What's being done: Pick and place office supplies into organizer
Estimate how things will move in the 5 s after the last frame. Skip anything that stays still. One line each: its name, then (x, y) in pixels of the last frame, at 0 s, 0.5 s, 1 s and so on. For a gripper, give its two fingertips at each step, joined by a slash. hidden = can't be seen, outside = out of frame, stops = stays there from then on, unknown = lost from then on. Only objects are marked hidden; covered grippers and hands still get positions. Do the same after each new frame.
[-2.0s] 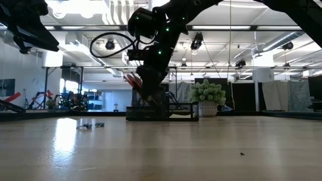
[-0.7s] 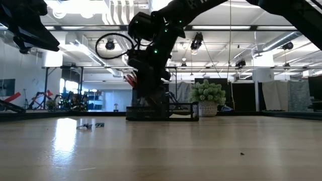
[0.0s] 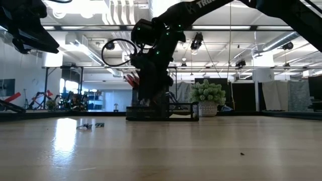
robot's right gripper: (141, 98)/(147, 100) (141, 97)/(146, 100) (132, 82)/(137, 86) (119, 60)/(122, 72) (118, 59)/(122, 71) (123, 15)/(123, 35) (121, 5)/(121, 25) (120, 6)/(120, 26) (97, 41)/(101, 57) (102, 90)/(112, 98) (93, 106)/(110, 111)

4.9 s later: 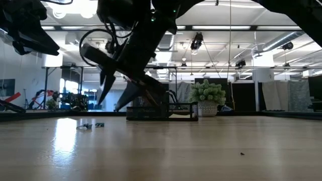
green binder clip: (100, 125) (100, 125) (100, 125) (100, 125) (100, 125) (101, 125) (103, 125) (106, 125) stops
robot's left gripper: (58, 55)/(59, 52) (59, 57)/(56, 52) (75, 86)/(70, 84) (84, 125)/(79, 127) (92, 116)/(88, 117) (101, 126)/(96, 129) (96, 133)/(92, 134) (89, 128)/(87, 128) (125, 91)/(125, 91) (151, 97)/(152, 97) (157, 102)/(159, 102)
robot's right gripper: (100, 103)/(115, 108) (103, 90)/(117, 94) (153, 59)/(162, 58) (166, 57)/(173, 55) (167, 60)/(173, 57) (166, 60)/(173, 57) (166, 60)/(173, 58) (166, 60)/(173, 57) (169, 45)/(177, 42) (171, 39)/(180, 37) (171, 39)/(180, 38)

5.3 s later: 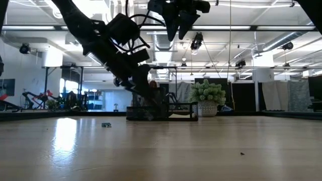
blue binder clip: (149, 116) (156, 120) stops
robot's left gripper: (149, 96)/(154, 96) (148, 92)/(150, 89) (150, 107)/(148, 107) (160, 114)/(159, 115) (158, 121)/(156, 123) (154, 125)/(151, 126) (154, 123)/(153, 123) (149, 120)/(149, 120) (153, 118)/(154, 118) (157, 124)/(159, 124) (154, 126)/(154, 126)
robot's right gripper: (171, 40)/(180, 38) (176, 48)/(183, 46) (191, 48)/(198, 46) (206, 48)/(214, 46) (208, 50)/(215, 48) stops

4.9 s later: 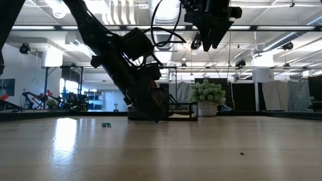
robot's left gripper: (154, 127)/(155, 127) (149, 98)/(149, 98) (147, 102)/(147, 102) (148, 105)/(150, 106) (146, 103)/(149, 104) (140, 98)/(147, 96) (141, 94)/(148, 90) (140, 85)/(147, 82) (118, 99)/(120, 94) (116, 108)/(106, 109) (113, 123)/(100, 126)

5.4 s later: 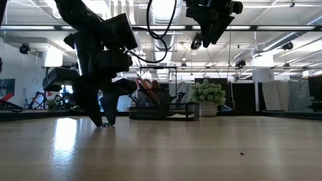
green binder clip: (106, 125) (116, 114) hidden hidden hidden hidden hidden hidden hidden hidden hidden
robot's left gripper: (113, 126)/(102, 128) (111, 125)/(107, 126) (146, 86)/(146, 87) (146, 90)/(146, 91) (149, 100)/(149, 101) (146, 99)/(148, 100) (150, 82)/(153, 80) (138, 21)/(140, 9) (119, 2)/outside (108, 5)/outside outside
robot's right gripper: (206, 46)/(212, 43) (206, 47)/(212, 43) (206, 47)/(212, 43) (206, 47)/(212, 44) (206, 47)/(212, 44) (206, 47)/(212, 44) (206, 47)/(213, 44) (203, 51)/(209, 49) (202, 30)/(207, 32) outside outside

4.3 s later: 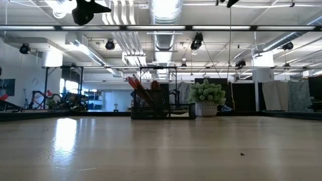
robot's left gripper: (110, 9)/outside outside (95, 0)/outside (80, 19)/outside (79, 28)/(65, 9) (79, 41)/(68, 22) (77, 40)/(64, 20) (78, 41)/(65, 22) stops
robot's right gripper: (219, 5)/(225, 8) outside outside outside outside/(241, 3) outside/(244, 16) outside/(261, 14) (275, 8)/(264, 22) (267, 38)/(258, 49) stops

